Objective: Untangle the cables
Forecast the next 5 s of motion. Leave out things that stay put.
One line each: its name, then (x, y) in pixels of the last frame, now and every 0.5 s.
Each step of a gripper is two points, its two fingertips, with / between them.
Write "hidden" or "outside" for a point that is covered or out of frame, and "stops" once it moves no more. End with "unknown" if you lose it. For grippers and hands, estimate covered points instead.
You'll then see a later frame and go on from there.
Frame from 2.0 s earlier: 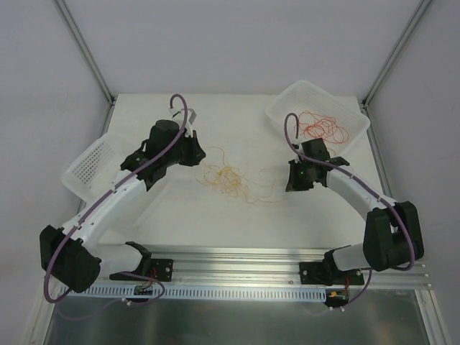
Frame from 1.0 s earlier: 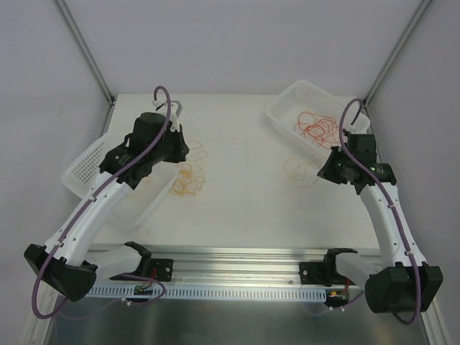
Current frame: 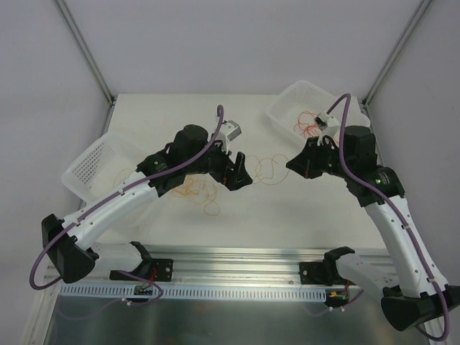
thin yellow cable: (267, 169) (257, 177) (267, 171) (228, 147) (157, 124) (134, 181) stops
thin yellow cable: (197, 190) (197, 190) (197, 190) (197, 190) (197, 190) (197, 190) (197, 190) (197, 190) (212, 192) (257, 199) (259, 198)
thin yellow cable: (193, 188) (193, 188) (193, 188) (193, 188) (193, 188) (193, 188) (193, 188) (193, 188) (207, 191) (245, 200) (256, 200)
thin yellow cable: (190, 185) (190, 185) (190, 185) (190, 185) (190, 185) (190, 185) (190, 185) (190, 185) (204, 189) (241, 199) (255, 201)
thin yellow cable: (190, 185) (190, 185) (190, 185) (190, 185) (190, 185) (190, 185) (190, 185) (190, 185) (203, 189) (240, 200) (254, 202)
robot's left gripper: (235, 166)/(252, 180) (257, 171)/(267, 180) (255, 169)/(256, 170) (218, 140)/(219, 140) (144, 123)/(145, 123) (117, 160)/(137, 152) (167, 168)/(191, 163) (207, 197)/(226, 197) (219, 205)/(221, 205) (276, 205)/(277, 205) (262, 191)/(262, 192)
robot's right gripper: (287, 164)/(287, 164) (269, 169)/(269, 169) (284, 163)/(284, 163) (273, 167)/(290, 161) (269, 174)/(288, 166) (265, 181)/(283, 174) (264, 179)/(283, 173) (264, 180)/(284, 174) (266, 181)/(287, 175) (300, 165)/(328, 163) (312, 156)/(341, 159)

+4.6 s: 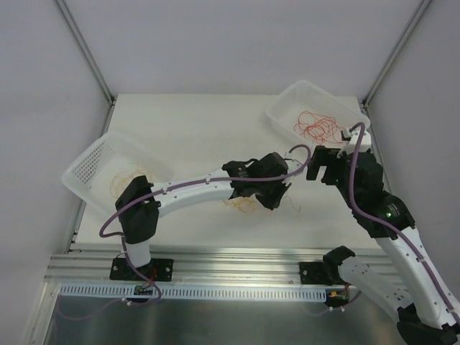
thin yellow cable: (266, 201) (257, 197) (249, 194) (247, 198) (246, 200) (225, 161) (188, 152) (145, 156) (134, 183) stops
thin yellow cable: (253, 201) (255, 200) (251, 199) (250, 200) (250, 201) (282, 189) (292, 186) (292, 186) (281, 188) (269, 192) (266, 197)
thin yellow cable: (249, 201) (254, 200) (251, 199) (250, 200) (250, 201) (282, 189) (294, 184) (296, 182) (284, 182) (272, 188) (268, 193)
thin yellow cable: (247, 202) (253, 201) (251, 200) (251, 200) (251, 202) (283, 189) (294, 184) (296, 182) (284, 182) (272, 188) (268, 193)
robot's left gripper: (278, 206)/(279, 206) (255, 187)/(256, 187) (244, 182)/(244, 182) (242, 194)/(243, 195) (239, 190)/(239, 191) (198, 151)/(198, 151) (125, 117)/(126, 117) (110, 123)/(111, 122) (114, 176)/(130, 167) (156, 169)/(180, 165) (216, 183)/(237, 193)
robot's right gripper: (309, 160)/(337, 161) (308, 156)/(337, 159) (269, 175)/(291, 176) (247, 185)/(265, 183) (246, 195)/(259, 191) (285, 185)/(285, 185) (315, 177)/(315, 177) (311, 175)/(311, 175) (297, 176)/(297, 176) (278, 176)/(278, 177) (273, 180)/(291, 184)

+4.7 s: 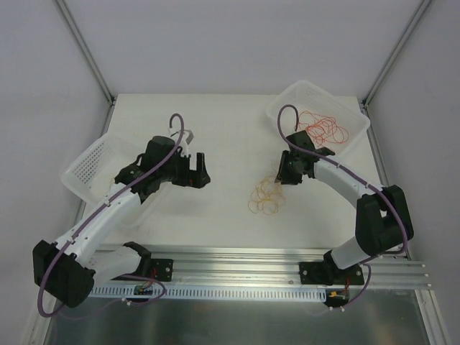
thin yellow cable: (266, 197) (266, 198) (266, 198) (264, 198) (259, 196) (245, 183) (207, 158) (172, 142) (147, 152) (137, 170) (138, 183)
thin yellow cable: (268, 193) (268, 193) (268, 193) (267, 194) (269, 192) (286, 187) (309, 189) (311, 191) (303, 186) (289, 187) (270, 190)
thin yellow cable: (268, 193) (268, 193) (268, 193) (267, 194) (269, 192) (287, 187) (310, 189) (312, 191) (305, 186) (290, 187) (272, 189)
robot's left gripper: (187, 175)/(210, 179) (234, 185)/(253, 194) (242, 194)/(253, 194) (248, 197)/(249, 197) (245, 192)/(246, 192) (208, 169)/(208, 169) (167, 131)/(168, 131) (127, 116)/(128, 116) (121, 122)/(122, 122) (115, 146)/(120, 144) (150, 157)/(175, 153)
robot's right gripper: (276, 180)/(281, 182) (279, 177)/(301, 180) (285, 183)/(307, 187) (278, 183)/(300, 188) (272, 190)/(285, 195) (299, 191)/(299, 191) (317, 190)/(317, 191) (325, 196)/(325, 196) (315, 189)/(315, 189) (304, 189)/(304, 189) (281, 188)/(281, 188)

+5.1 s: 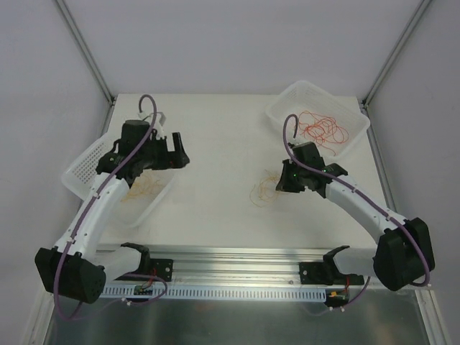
thin yellow cable: (266, 190) (247, 179) (242, 178) (249, 188) (240, 195) (239, 195) (239, 195) (239, 191) (248, 175) (254, 172) (228, 178)
thin yellow cable: (267, 189) (249, 178) (244, 178) (252, 187) (241, 195) (241, 196) (240, 196) (244, 195) (278, 182) (300, 184) (254, 199)
robot's left gripper: (165, 161)/(188, 159) (218, 189)/(234, 189) (231, 187)/(232, 186) (225, 184)/(226, 184) (228, 190)/(228, 190) (229, 190)/(229, 190) (228, 189)/(229, 189) (227, 186)/(228, 186) (178, 146)/(179, 146) (174, 148)/(175, 148) (182, 159)/(183, 159)
robot's right gripper: (278, 188)/(278, 188) (257, 181)/(257, 181) (251, 181)/(251, 181) (270, 187)/(277, 188) (256, 179)/(268, 179) (250, 188)/(257, 189) (251, 194)/(259, 197) (249, 194)/(251, 195) (295, 182)/(295, 182) (317, 174)/(317, 174) (304, 189)/(314, 193)

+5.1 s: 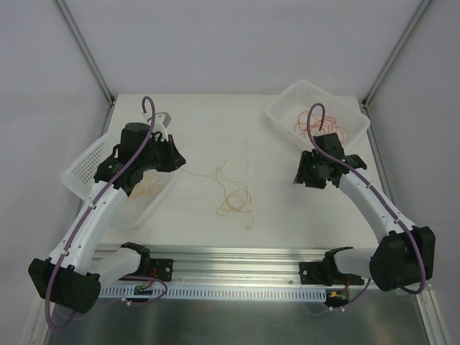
thin yellow cable: (218, 180) (218, 182) (219, 181) (231, 172) (247, 147) (226, 161) (207, 177) (199, 183) (201, 181) (199, 171) (185, 144)
robot's left gripper: (184, 160)/(185, 160) (183, 159)/(183, 159) (180, 160)/(181, 161) (156, 156)/(157, 156) (143, 148)/(144, 148) (182, 149)/(183, 149) (206, 153)/(207, 152) (207, 159)/(211, 156) (207, 158)/(212, 153) (211, 157)/(211, 157) (189, 132)/(190, 132)
robot's right gripper: (295, 182)/(305, 184) (246, 187)/(258, 184) (239, 190)/(244, 188) (290, 158)/(290, 158) (353, 128)/(353, 128) (272, 151)/(272, 151) (225, 171)/(225, 171) (214, 171)/(214, 171) (213, 172)/(213, 172) (209, 175)/(214, 173) (229, 176)/(249, 164)

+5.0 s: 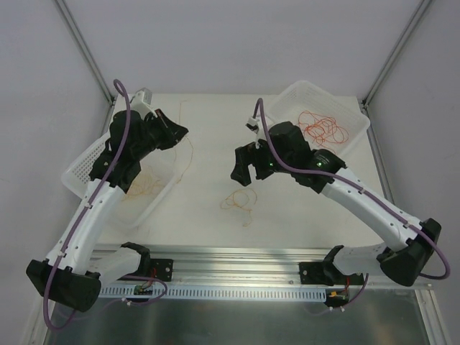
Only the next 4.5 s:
thin yellow cable: (184, 142) (144, 148) (144, 163) (144, 164) (144, 164) (145, 164) (146, 165) (142, 168) (132, 180) (132, 181)
robot's left gripper: (186, 129)/(187, 129) (140, 125)/(142, 125) (132, 156)/(158, 150) (147, 164)/(167, 160) (138, 135)/(158, 136) (146, 135)/(157, 138) (150, 139)/(150, 139) (130, 132)/(131, 132) (114, 169)/(119, 166) (103, 173)/(124, 160)
robot's right gripper: (232, 175)/(253, 164) (250, 180)/(273, 170) (251, 184)/(274, 174) (257, 190)/(279, 184) (259, 193)/(280, 187) (261, 195)/(282, 189) (262, 196)/(284, 189) stops

